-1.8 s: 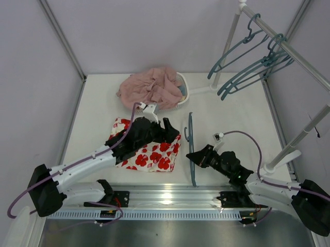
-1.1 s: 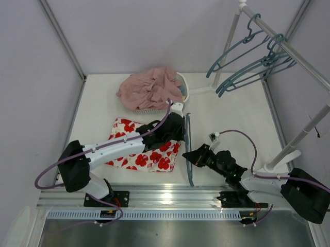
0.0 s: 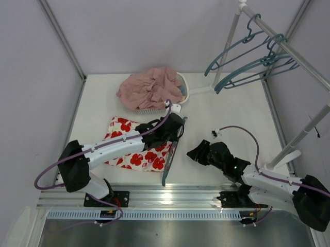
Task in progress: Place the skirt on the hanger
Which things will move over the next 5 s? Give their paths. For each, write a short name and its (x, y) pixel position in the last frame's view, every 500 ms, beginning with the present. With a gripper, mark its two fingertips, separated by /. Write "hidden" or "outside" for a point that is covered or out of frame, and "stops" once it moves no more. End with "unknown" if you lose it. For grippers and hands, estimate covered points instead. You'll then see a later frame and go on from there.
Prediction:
robot's left gripper: (174, 132)/(174, 132) (171, 131)/(172, 131) (170, 131)/(171, 131) (169, 132)/(169, 132) (166, 133)/(166, 133) (165, 133)/(165, 133) (159, 132)/(159, 132) stops
robot's right gripper: (188, 153)/(192, 155) (176, 152)/(180, 154) (169, 152)/(174, 153) (169, 154)/(175, 156) (167, 154)/(173, 157) (169, 155)/(169, 155) (171, 149)/(171, 149) (177, 151)/(177, 151) (172, 157)/(179, 158) (169, 155)/(179, 157) (168, 161)/(177, 163)

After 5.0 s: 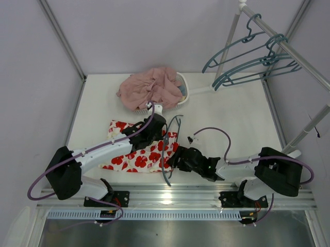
white skirt with red flowers: (139, 148) (138, 148) (139, 148) (146, 151) (152, 152) (151, 151) (142, 151) (136, 152) (145, 147) (147, 144) (143, 141)
teal plastic hanger: (169, 147) (167, 146) (165, 146) (163, 146) (160, 146) (152, 146) (140, 146) (134, 147) (138, 140) (137, 135) (135, 129)
robot's left gripper: (158, 131)/(158, 131) (158, 130)/(158, 130) (154, 131)/(154, 131) (151, 131)/(151, 131) (148, 131)/(148, 131) (141, 132)/(142, 132) (137, 130)/(138, 130) (135, 130)/(135, 130) (140, 120)/(140, 120) (138, 114)/(139, 114) (136, 107)/(136, 107)
robot's right gripper: (168, 161)/(177, 163) (168, 161)/(170, 162) (169, 156)/(169, 156) (175, 152)/(175, 152) (186, 161)/(186, 161) (185, 163)/(192, 163) (172, 152)/(179, 150) (163, 163)/(167, 162) (151, 159)/(161, 151) (129, 155)/(142, 149) (121, 145)/(134, 140)

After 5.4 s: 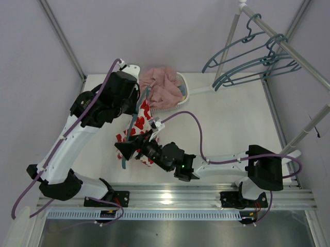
white skirt with red flowers: (139, 136) (138, 132) (143, 125) (149, 129) (157, 136) (159, 137) (155, 142) (157, 146) (155, 149) (160, 151) (167, 149)
teal plastic hanger: (133, 122) (132, 121) (136, 115) (145, 117) (152, 123) (159, 123) (160, 128) (158, 133) (159, 134) (164, 134) (167, 129)
robot's left gripper: (133, 103)/(133, 103) (131, 101)/(131, 101) (129, 97)/(130, 97) (111, 90)/(135, 93) (99, 88)/(123, 93) (119, 94)/(137, 100) (122, 92)/(139, 107) (131, 90)/(144, 109) (147, 94)/(153, 108) (149, 100)/(150, 104) (145, 100)/(146, 102)
robot's right gripper: (116, 143)/(127, 137) (114, 142)/(121, 138) (121, 138)/(122, 138) (131, 138)/(132, 138) (145, 148)/(146, 148) (159, 147)/(159, 147) (159, 152)/(159, 152) (159, 156)/(159, 156) (160, 158)/(160, 158) (162, 154)/(162, 154) (172, 132)/(179, 128)

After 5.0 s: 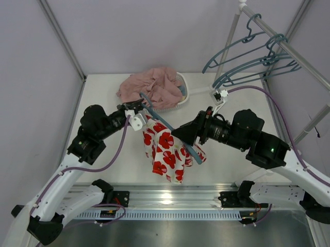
white skirt with red flowers: (168, 149) (164, 150) (163, 146) (161, 143) (164, 137) (172, 132) (183, 140) (207, 136) (216, 132) (235, 123) (251, 118)
teal plastic hanger: (168, 129) (167, 126) (167, 120) (166, 117) (169, 116) (178, 116) (198, 123) (220, 122) (233, 119) (251, 114) (273, 104)
robot's left gripper: (145, 100)/(146, 102) (146, 100)/(147, 101) (144, 96)/(144, 97) (142, 94)/(142, 95) (139, 86)/(143, 94) (118, 71)/(138, 90) (107, 66)/(132, 80) (101, 73)/(126, 86) (142, 89)/(158, 101) (149, 95)/(164, 107) (152, 97)/(166, 108)
robot's right gripper: (172, 131)/(180, 126) (171, 125)/(183, 114) (173, 119)/(182, 112) (174, 121)/(175, 119) (176, 122)/(177, 121) (186, 121)/(187, 121) (203, 131)/(205, 130) (222, 131)/(224, 131) (233, 128)/(234, 129) (248, 118)/(250, 119) (266, 107)/(268, 109)

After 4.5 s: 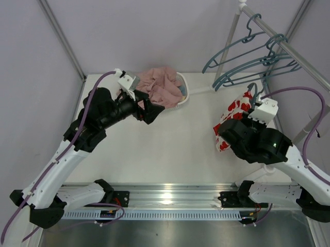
white skirt with red flowers: (236, 122) (253, 117) (252, 107) (257, 105) (263, 103) (267, 103) (270, 108) (272, 113) (276, 117) (279, 115) (279, 111)
teal plastic hanger: (253, 113) (274, 103) (278, 94) (283, 90) (289, 86) (291, 85) (290, 91) (289, 97) (289, 100) (289, 98) (288, 94)
robot's left gripper: (149, 95)/(164, 107) (152, 97)/(167, 109) (157, 96)/(171, 107) (169, 90)/(182, 99) (172, 90)/(185, 100) (173, 90)/(185, 101) (173, 93)/(185, 104) (172, 93)/(184, 105) (172, 94)/(184, 106) (164, 95)/(179, 104) (121, 108)/(138, 108)
robot's right gripper: (249, 117)/(251, 118) (267, 107)/(268, 108) (272, 97)/(274, 98) (278, 98)/(280, 99) (282, 96)/(284, 97) (289, 86)/(291, 87) (292, 102)/(294, 103) (280, 97)/(301, 108) (290, 88)/(310, 102) (228, 93)/(247, 91) (189, 116)/(203, 110)

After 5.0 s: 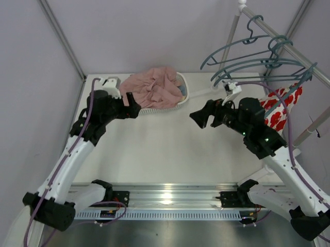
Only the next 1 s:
white skirt with red flowers: (278, 111) (282, 115) (275, 117)
robot's left gripper: (124, 106)/(140, 107) (107, 129)/(125, 128) (107, 132)/(125, 131)
robot's right gripper: (191, 114)/(205, 109) (184, 132)/(199, 127) (192, 136)/(206, 132)

